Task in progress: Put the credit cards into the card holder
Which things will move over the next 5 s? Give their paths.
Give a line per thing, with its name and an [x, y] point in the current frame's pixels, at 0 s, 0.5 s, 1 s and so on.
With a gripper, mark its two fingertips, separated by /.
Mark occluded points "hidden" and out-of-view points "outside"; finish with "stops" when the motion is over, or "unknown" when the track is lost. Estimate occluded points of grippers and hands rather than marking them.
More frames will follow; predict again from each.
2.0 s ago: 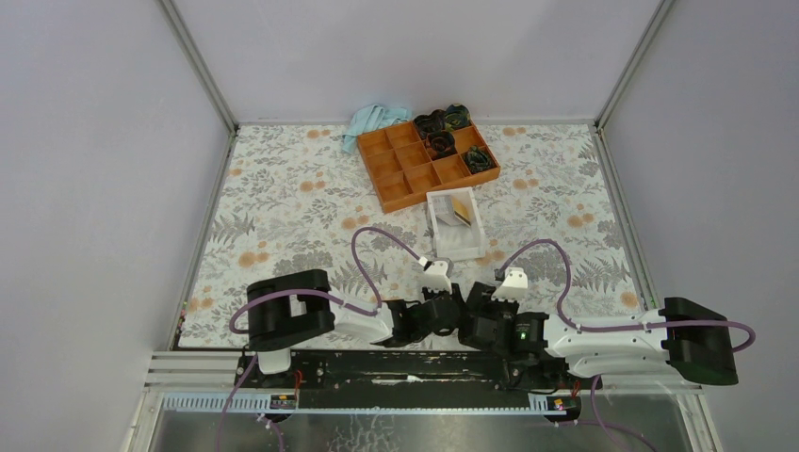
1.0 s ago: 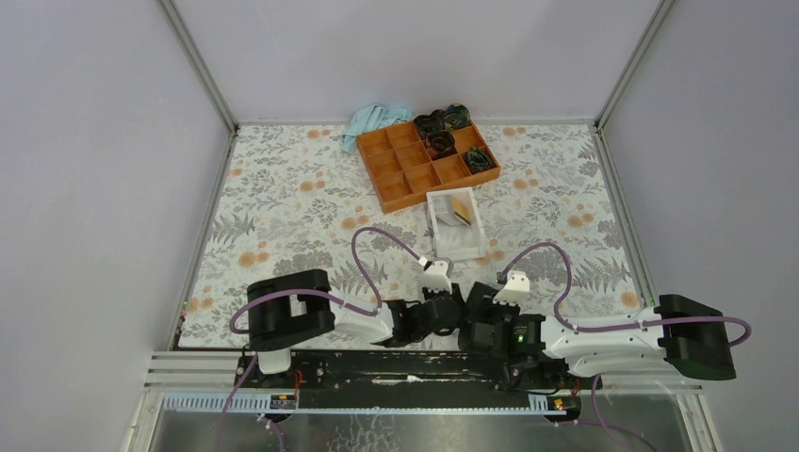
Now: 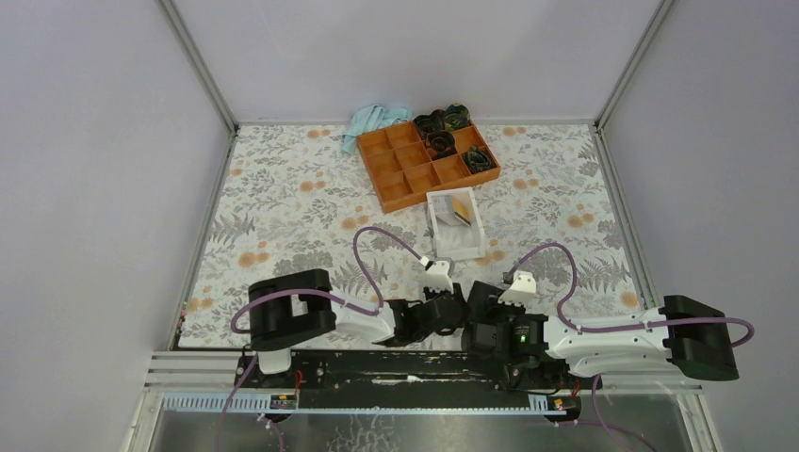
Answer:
robot's left gripper: [461, 306]/[469, 306] [461, 306]/[469, 307] [461, 306]/[469, 307] [461, 306]/[469, 306] [459, 304]/[467, 304] [456, 304]/[464, 304] [457, 304]/[465, 305] [459, 303]/[468, 305] [459, 301]/[468, 302] [453, 301]/[462, 302] [437, 301]/[446, 302]
robot's right gripper: [491, 304]/[491, 304] [491, 304]/[491, 304] [491, 305]/[491, 305] [485, 300]/[485, 300] [483, 297]/[485, 297] [492, 288]/[497, 289] [513, 299]/[519, 303] [512, 303]/[520, 309] [505, 297]/[512, 303] [486, 288]/[493, 294] [463, 281]/[469, 286]

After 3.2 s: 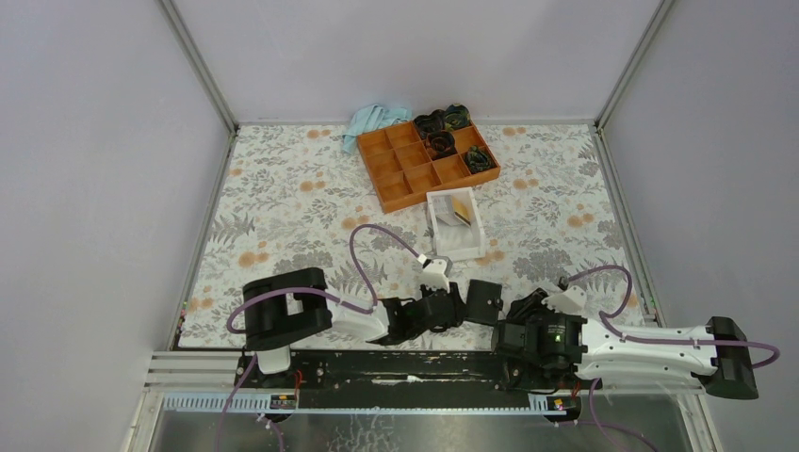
robot's left gripper: [457, 304]/[466, 306] [459, 302]/[468, 304] [458, 300]/[467, 301] [445, 301]/[454, 302] [436, 301]/[445, 301] stops
robot's right gripper: [514, 302]/[521, 307] [511, 301]/[518, 307] [497, 293]/[504, 299] [475, 284]/[481, 289] [463, 283]/[470, 288] [463, 283]/[473, 287] [468, 278]/[481, 282] [474, 287]/[487, 292] [467, 286]/[481, 291] stops

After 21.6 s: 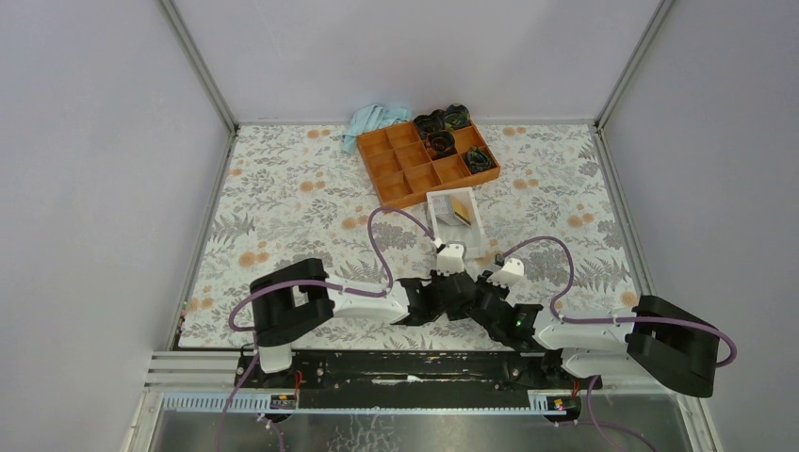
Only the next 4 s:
black card holder: [458, 297] [457, 298] [452, 306] [445, 313] [436, 316] [427, 315] stops
robot's left gripper: [461, 300]/[461, 300] [461, 301]/[461, 301] [455, 307]/[455, 307] [451, 312]/[451, 312] [439, 315]/[443, 315] [416, 311]/[435, 313] [398, 324]/[416, 324] [397, 330]/[400, 330] [404, 316]/[407, 315]
robot's right gripper: [469, 288]/[469, 288] [470, 286]/[470, 286] [462, 287]/[462, 287] [456, 290]/[456, 290] [454, 296]/[454, 296] [454, 295]/[454, 295] [449, 293]/[449, 293] [446, 297]/[446, 297] [444, 297]/[444, 297]

